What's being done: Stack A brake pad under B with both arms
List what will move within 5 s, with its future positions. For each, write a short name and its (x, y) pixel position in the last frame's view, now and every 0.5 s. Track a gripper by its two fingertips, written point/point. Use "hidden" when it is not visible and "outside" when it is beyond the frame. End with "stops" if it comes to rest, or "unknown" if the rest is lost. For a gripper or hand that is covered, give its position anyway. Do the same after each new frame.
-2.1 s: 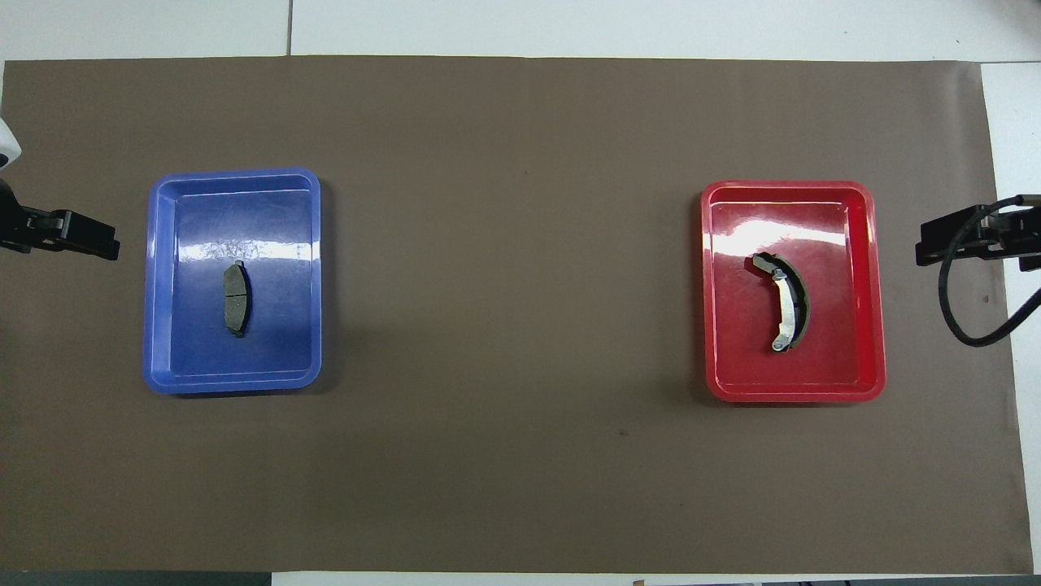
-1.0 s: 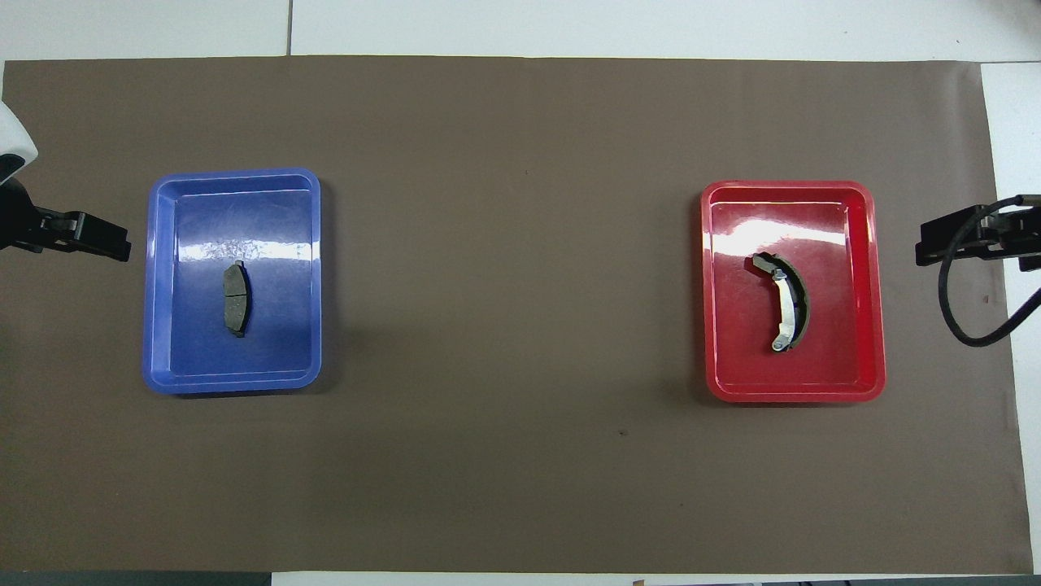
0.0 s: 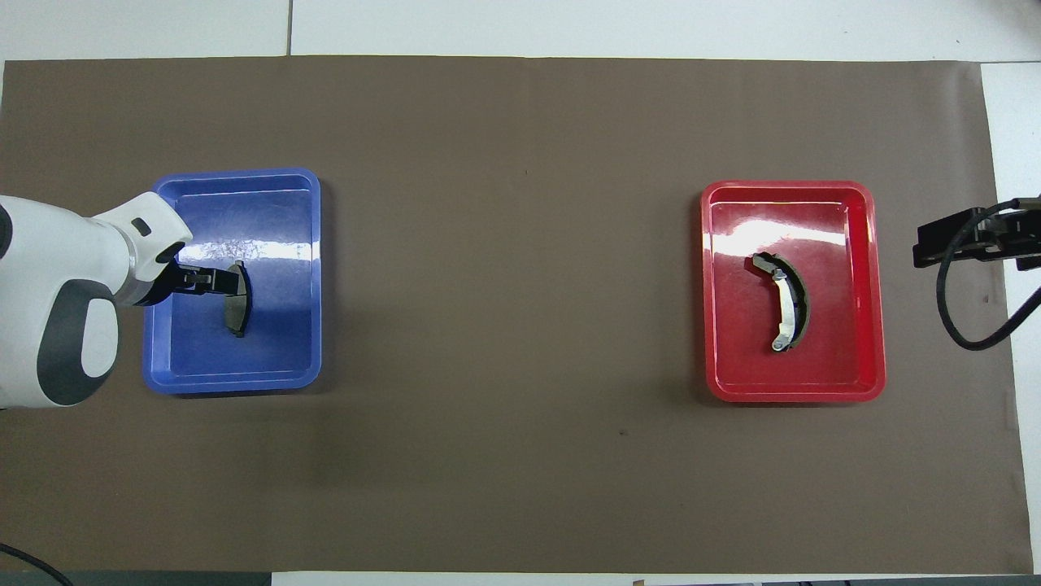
small dark brake pad: (236, 300) (236, 300) (235, 299) (235, 289) (290, 277) (431, 303) hidden (488, 306) (488, 306) (488, 306) hidden
curved black and silver brake shoe: (784, 301) (784, 301) (784, 301) (784, 301) (784, 301) (784, 301) (791, 275) (737, 272) (661, 283) (553, 288) hidden
robot's left gripper: (227, 283)/(166, 280) (250, 297)/(200, 297) (249, 301)/(212, 301) (237, 297)/(214, 298) (295, 272)/(270, 271) (441, 305)/(418, 304) (499, 311)/(477, 310) (513, 305)/(459, 305) (411, 272)/(348, 274) (251, 257)/(179, 255) (172, 269)/(91, 266)
robot's right gripper: (1020, 257)/(922, 255) (919, 264)/(841, 265) (836, 271)/(775, 278) (820, 285)/(764, 292) (816, 289)/(768, 296) (802, 293)/(777, 297) (817, 270)/(789, 273) (761, 260)/(732, 262) (691, 275)/(663, 278) (570, 280)/(543, 282) (523, 292)/(497, 295)

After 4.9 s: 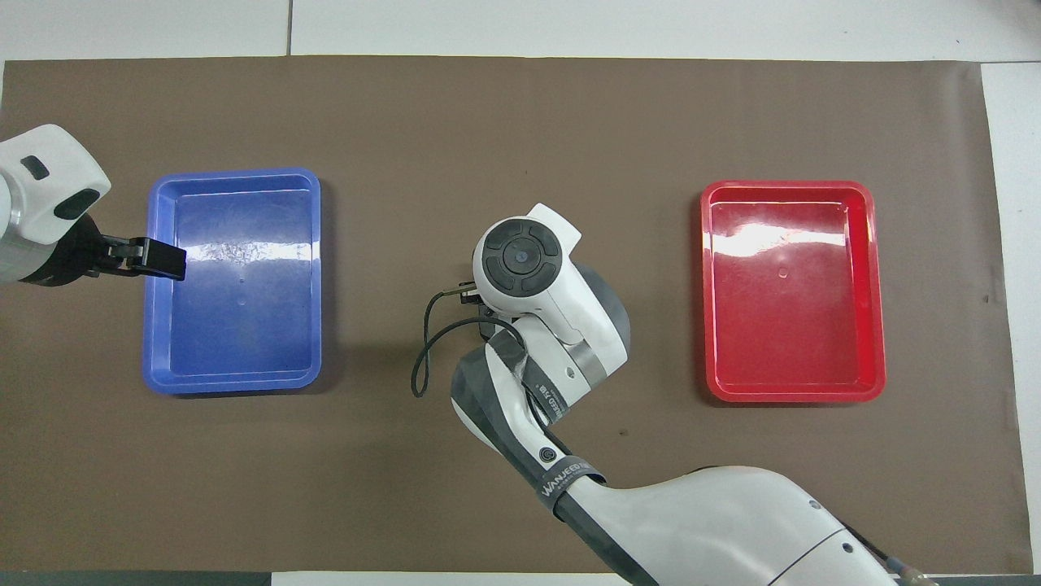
robot's left gripper: (176, 268)/(96, 265) (139, 273)/(52, 270) (123, 276)/(37, 272) (128, 262)/(42, 258) (134, 252)/(49, 248) (120, 259)/(36, 256) stops
robot's right gripper: (526, 289)/(500, 293) (516, 294)/(490, 298) (517, 296)/(492, 299) (516, 300)/(491, 304) (519, 301)/(484, 306) (562, 264)/(503, 266) (748, 199)/(679, 188) (866, 246)/(792, 236) (983, 270)/(900, 259) (1026, 257)/(930, 248) (1027, 249)/(928, 245)

